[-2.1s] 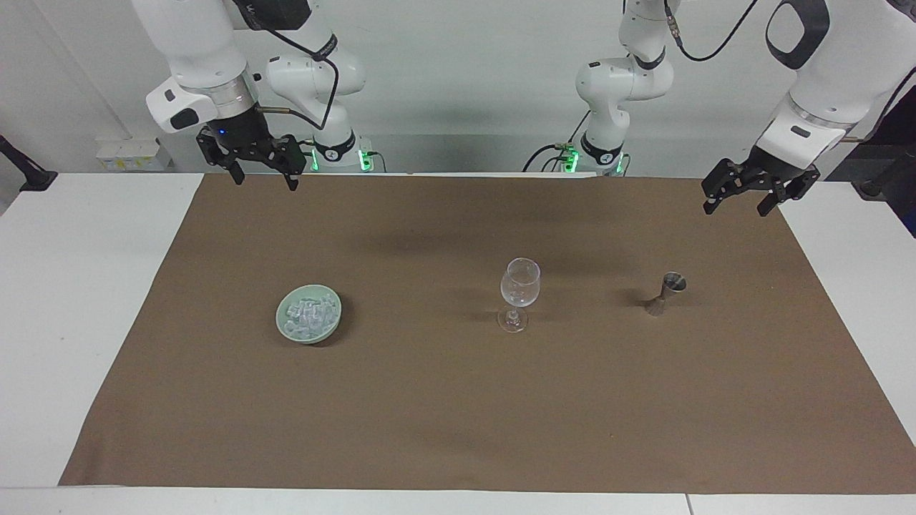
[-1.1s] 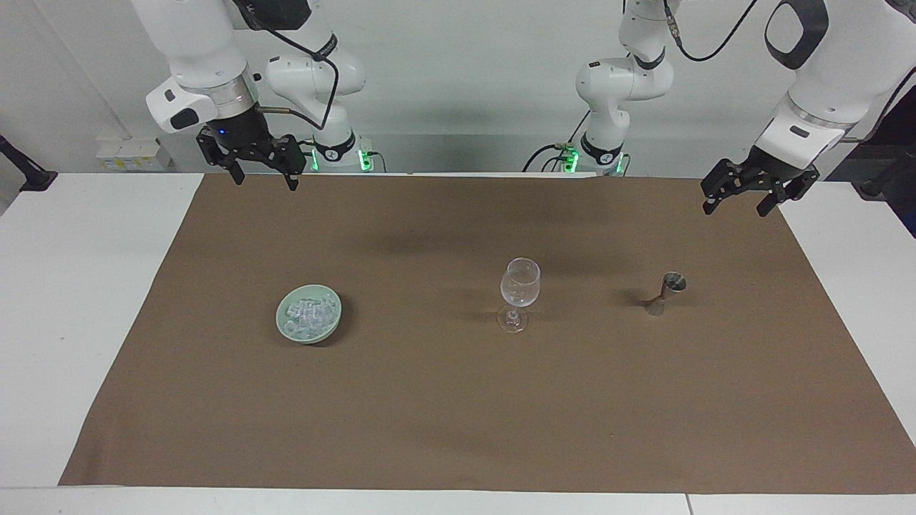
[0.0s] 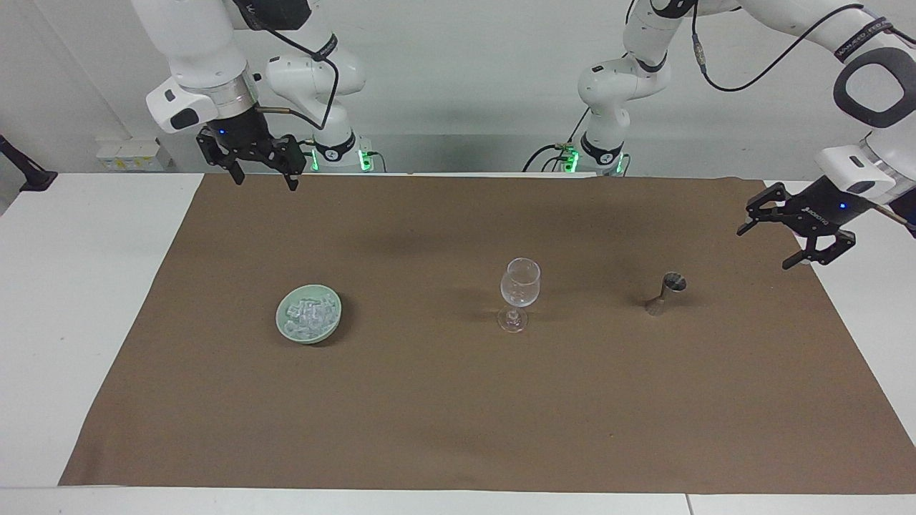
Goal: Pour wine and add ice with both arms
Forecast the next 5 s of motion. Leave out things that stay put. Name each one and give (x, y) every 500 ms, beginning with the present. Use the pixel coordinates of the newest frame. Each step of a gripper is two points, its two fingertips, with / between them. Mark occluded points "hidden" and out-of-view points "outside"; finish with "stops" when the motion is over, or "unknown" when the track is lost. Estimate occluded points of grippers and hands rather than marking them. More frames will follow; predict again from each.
robot's left gripper: (741, 234)/(783, 264) (740, 250)/(769, 289) (720, 267)/(740, 308) (696, 278)/(709, 317) (684, 281)/(695, 318) (672, 285)/(684, 321) (668, 286)/(677, 316) (659, 286)/(667, 313) (658, 288)/(664, 309) stops

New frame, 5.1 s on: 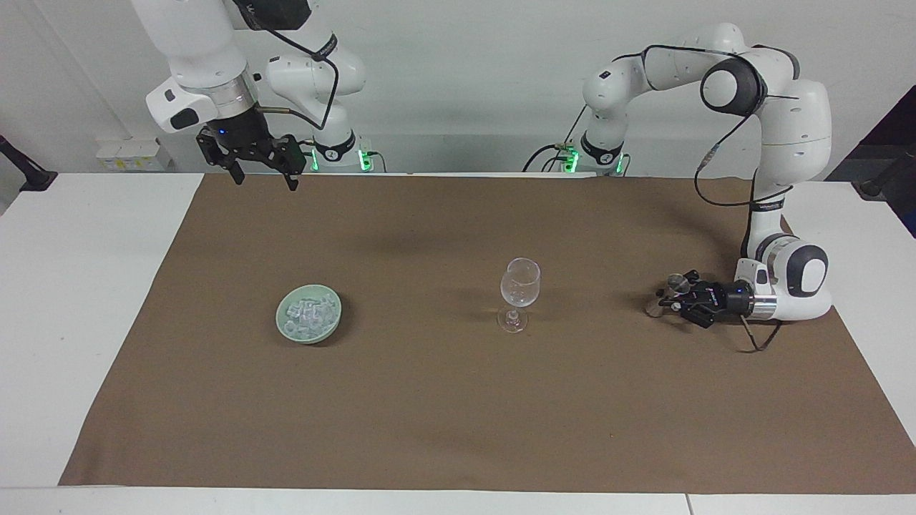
metal jigger: (666, 295) (658, 292) (637, 288) (610, 283) (584, 274) (567, 272) (561, 270) (565, 269) (571, 264) (568, 261) (563, 263)
robot's left gripper: (658, 295)/(661, 303) (651, 291)/(653, 299) (635, 289)/(636, 297) (600, 283)/(601, 291) (577, 274)/(579, 283) (556, 274)/(557, 283) (554, 273)/(556, 282) (557, 272)/(559, 280) stops

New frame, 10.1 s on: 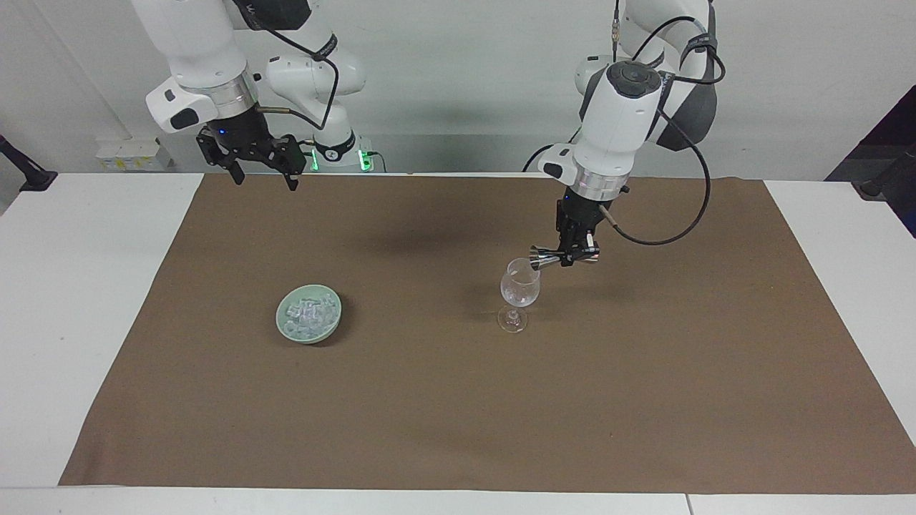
metal jigger: (564, 256) (567, 255) (568, 247) (591, 259) (629, 274) (672, 288) (688, 297) (688, 301) stops
robot's left gripper: (562, 257)/(566, 265) (565, 256)/(569, 263) (570, 247)/(573, 254) (575, 258)/(579, 266) (624, 275)/(628, 284) (675, 288)/(678, 297) (676, 300)/(679, 309) (681, 301)/(684, 309) (676, 304)/(679, 312) stops
robot's right gripper: (243, 181)/(293, 187) (243, 181)/(293, 187) (241, 184)/(291, 190) (236, 198)/(285, 204) (247, 225)/(294, 231) (268, 264)/(311, 270) (281, 293)/(323, 298) (290, 304)/(325, 308) (295, 310)/(326, 313) (307, 313)/(317, 314) (301, 306)/(312, 307)

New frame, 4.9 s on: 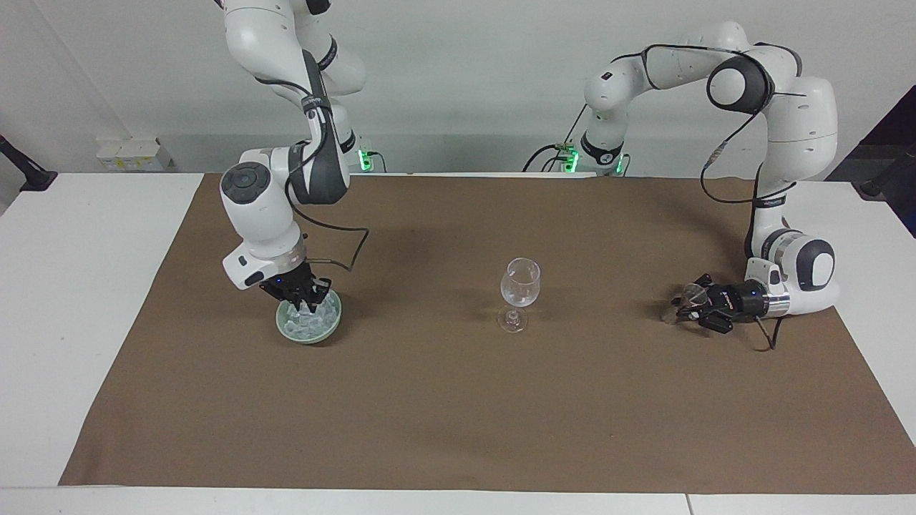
clear ice cube: (306, 309) (319, 287) (359, 270) (404, 258) (451, 251) (483, 253) (501, 258) (522, 266) (528, 265) (527, 265) (521, 290)
robot's left gripper: (674, 303)/(679, 314) (682, 294)/(696, 324) (730, 278)/(747, 310) (737, 259)/(759, 295) (715, 250)/(752, 277) (706, 253)/(753, 256) (708, 251)/(754, 253) (712, 249)/(761, 249) (711, 233)/(764, 233) (728, 232)/(781, 230) (720, 226)/(772, 224)
robot's right gripper: (302, 308)/(313, 309) (311, 285)/(323, 286) (349, 272)/(362, 272) (401, 257)/(413, 258) (449, 248)/(461, 248) (473, 253)/(485, 253) (499, 256)/(511, 256) (520, 266)/(532, 266) (526, 263)/(537, 264) stops

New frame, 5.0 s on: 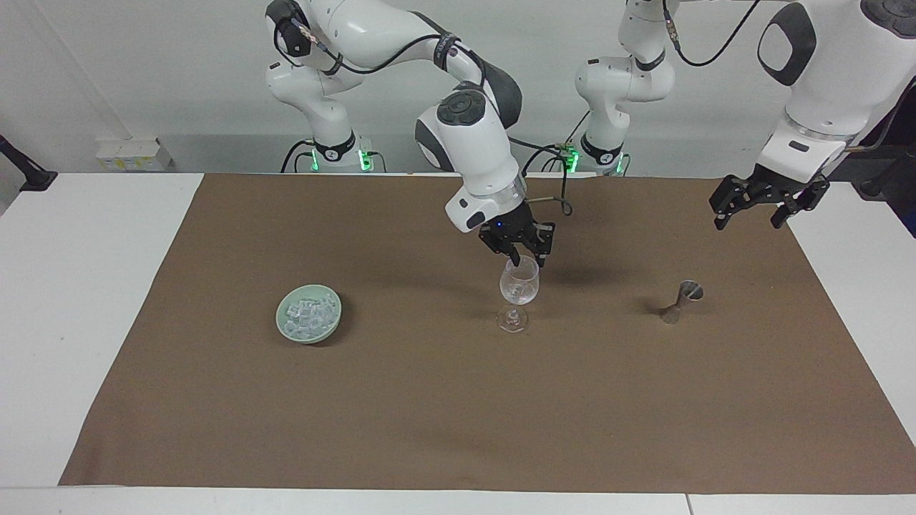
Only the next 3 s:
robot's right gripper: (518, 264)/(541, 264) (505, 256)/(544, 257) (488, 248)/(535, 248) (416, 229)/(463, 235) (318, 203)/(367, 207) (267, 200)/(316, 206) (257, 194)/(307, 199)

